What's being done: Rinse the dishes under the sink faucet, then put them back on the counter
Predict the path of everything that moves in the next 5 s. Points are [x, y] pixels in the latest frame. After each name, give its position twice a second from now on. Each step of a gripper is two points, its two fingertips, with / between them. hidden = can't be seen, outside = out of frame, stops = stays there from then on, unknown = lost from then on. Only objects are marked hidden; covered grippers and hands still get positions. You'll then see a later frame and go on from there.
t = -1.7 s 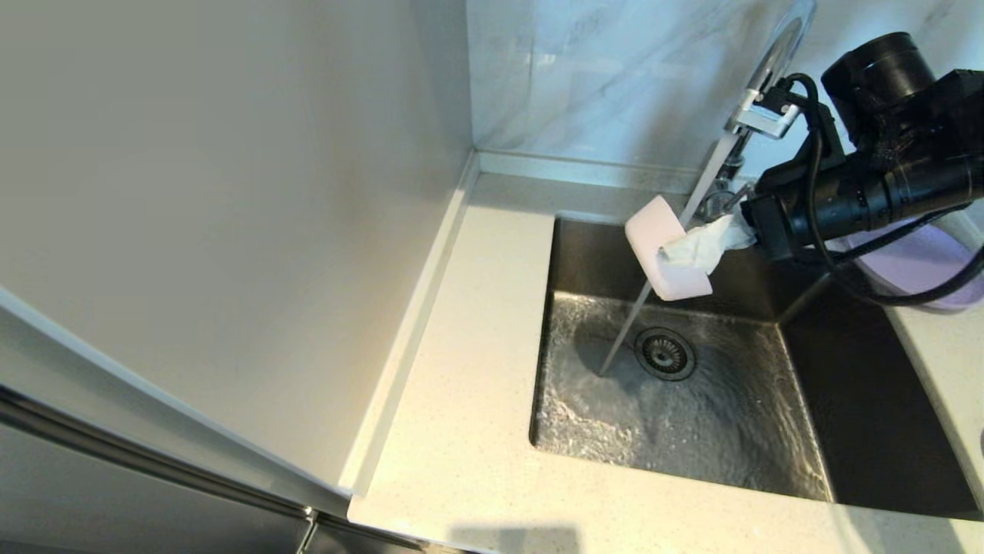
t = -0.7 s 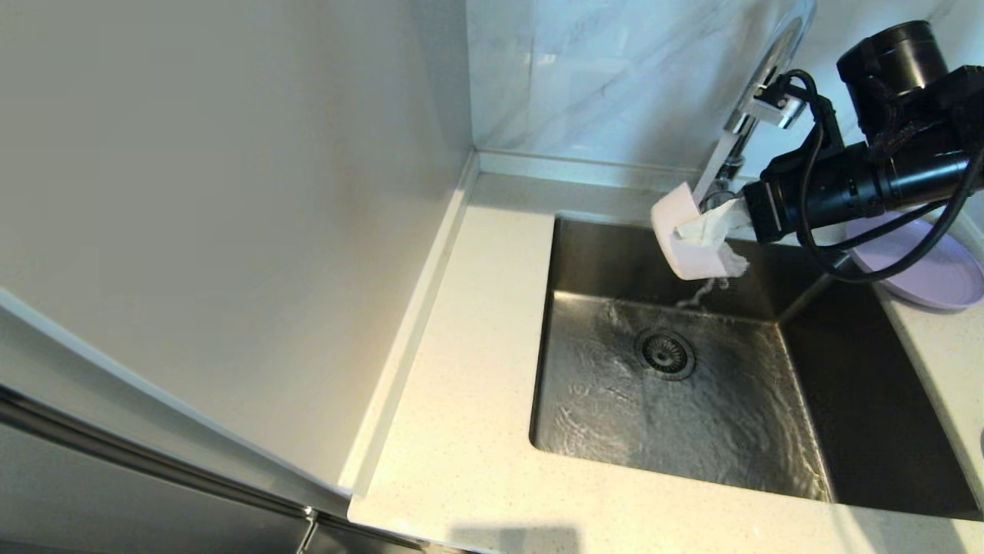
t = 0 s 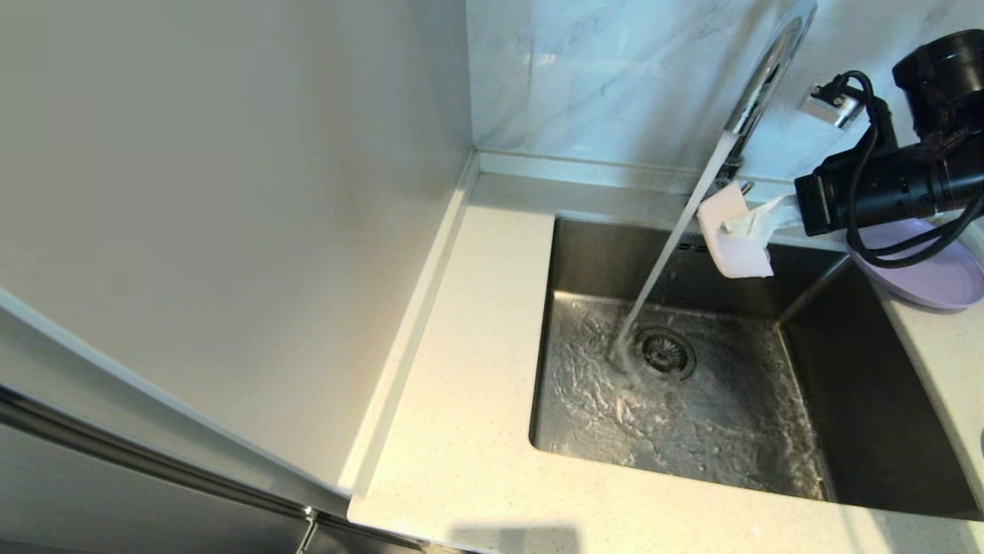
pink bowl: [735, 232] [773, 237] [811, 241] [846, 245] [816, 252] [769, 256] [734, 263] [721, 269] [707, 275] [693, 253] [709, 248]
robot's right gripper: [723, 235]/[724, 235] [764, 227]/[765, 227] [828, 202]/[827, 204] [854, 200]/[854, 202] [821, 208]/[821, 210] [771, 214]/[771, 215] [730, 224]/[729, 225] [717, 239]/[717, 240] [709, 241]/[709, 243] [695, 217]/[695, 218] [708, 211]/[707, 212]

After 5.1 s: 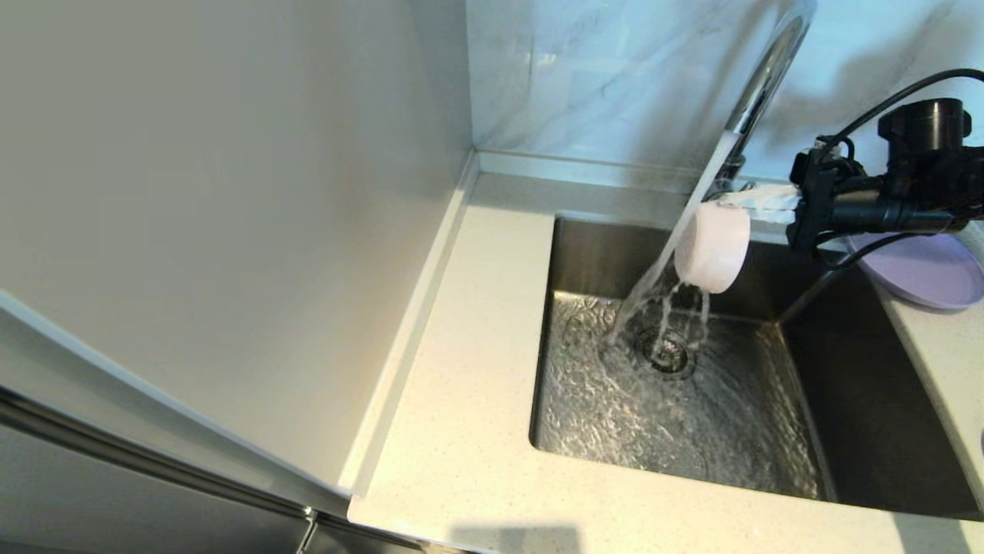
pink bowl: [712, 248] [788, 229] [845, 225] [874, 243] [905, 218] [914, 198] [899, 180] [891, 208] [947, 305] [971, 305] [974, 315]
robot's right gripper: [716, 211]/[716, 213] [795, 202]/[795, 204] [860, 155]/[860, 157] [858, 223]/[859, 225] [879, 245]/[881, 244] [874, 250]/[875, 250] [906, 122]/[906, 125] [890, 153]/[890, 155] [918, 301]/[919, 301] [966, 314]/[968, 313] [978, 339]/[980, 339]

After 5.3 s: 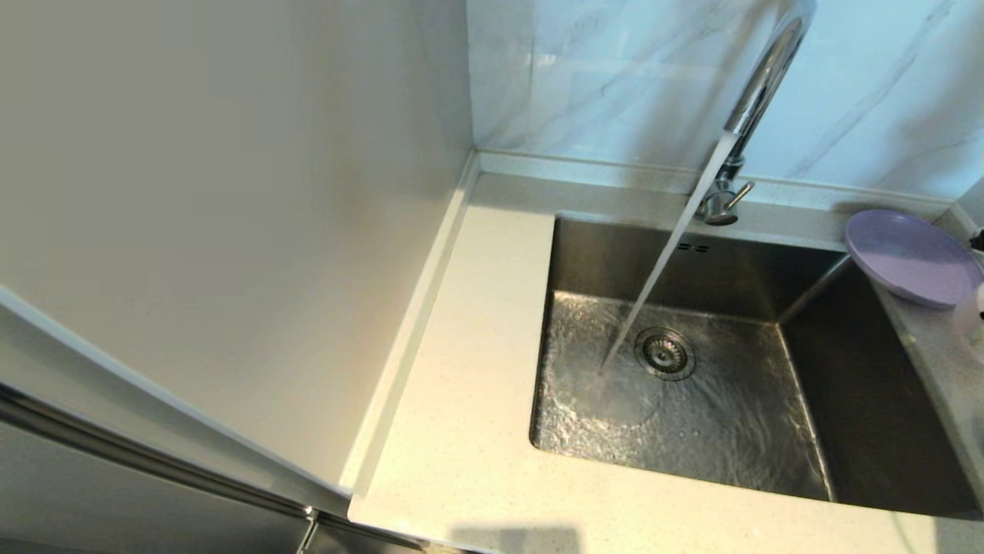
pink bowl: [976, 322] [977, 340] [978, 352] stops
robot's right gripper: [979, 343]/[981, 342] [978, 355]/[980, 355] [969, 363]/outside [979, 345]/outside [962, 332]/outside outside outside outside outside outside [977, 433]/outside

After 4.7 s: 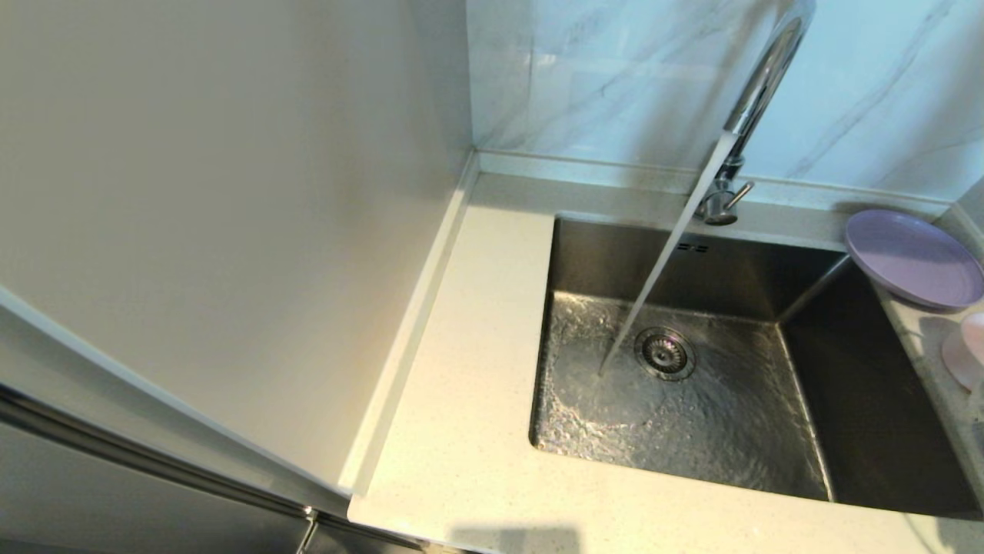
white bowl: hidden [981, 426] hidden hidden hidden [868, 382] [729, 335] [653, 294] [648, 262] [668, 252] [700, 245]
robot's right gripper: outside outside outside outside outside [894, 433]/[892, 431] [748, 383]/[747, 382] [642, 320]/[642, 319] [635, 283]/[636, 283] [653, 273]/[653, 273] [681, 266]/[682, 266]

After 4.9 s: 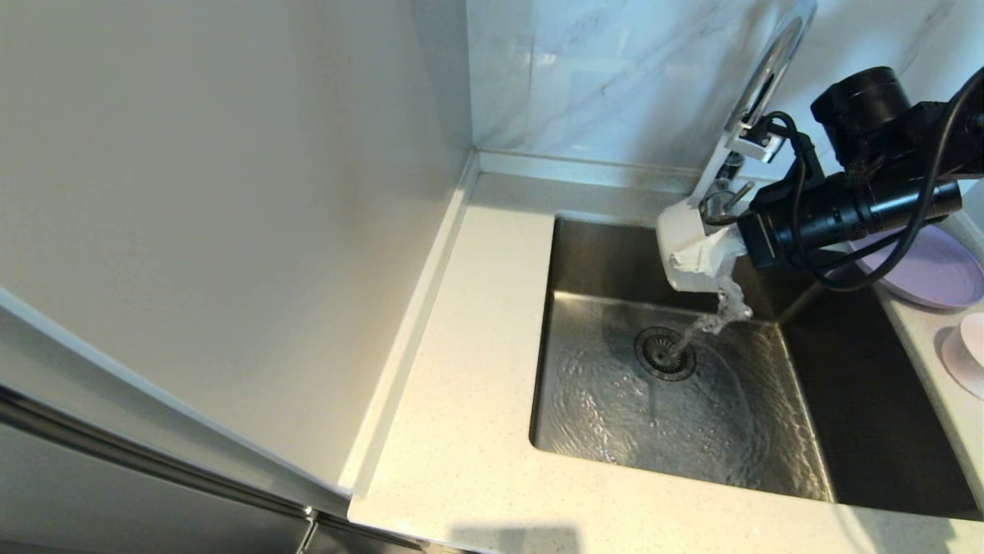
white bowl: [693, 246] [743, 236] [793, 226] [852, 229] [806, 251] [764, 278] [740, 265] [712, 253] [704, 256] [718, 262] [772, 262]
robot's right gripper: [675, 267]/[676, 266] [732, 256]/[732, 256] [792, 210]/[791, 211] [856, 195]/[855, 197] [801, 215]/[801, 217] [752, 250]/[752, 252] [729, 240]/[730, 242] [702, 225]/[702, 227] [694, 233]/[694, 234] [694, 235]/[694, 236] [764, 231]/[764, 233]

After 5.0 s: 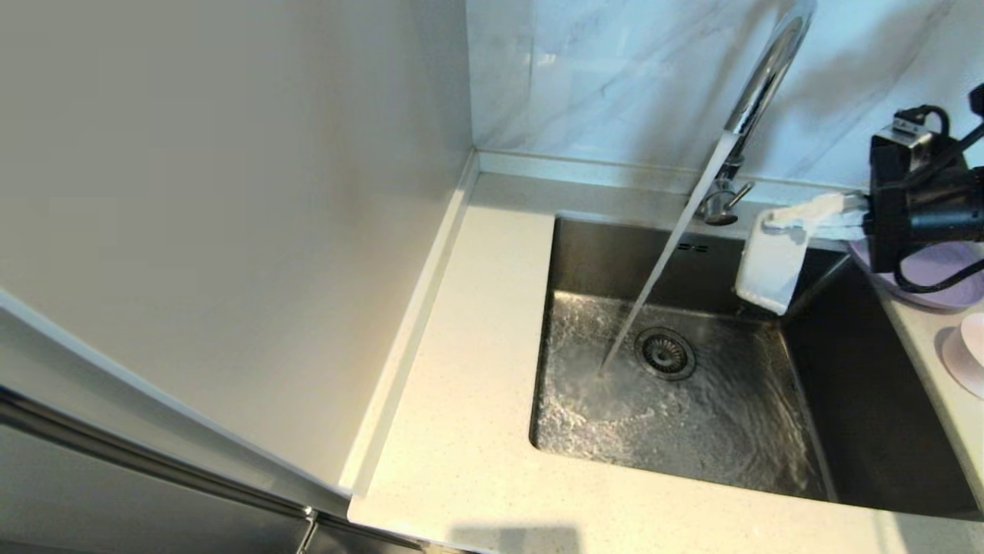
white bowl: [772, 262] [828, 261] [883, 216] [922, 170] [927, 231] hidden hidden hidden hidden hidden hidden
robot's right gripper: [764, 231]/[764, 233] [850, 211]/[850, 214] [917, 91]/[915, 94] [909, 113]/[908, 116] [921, 224]/[922, 225] outside outside outside outside outside outside

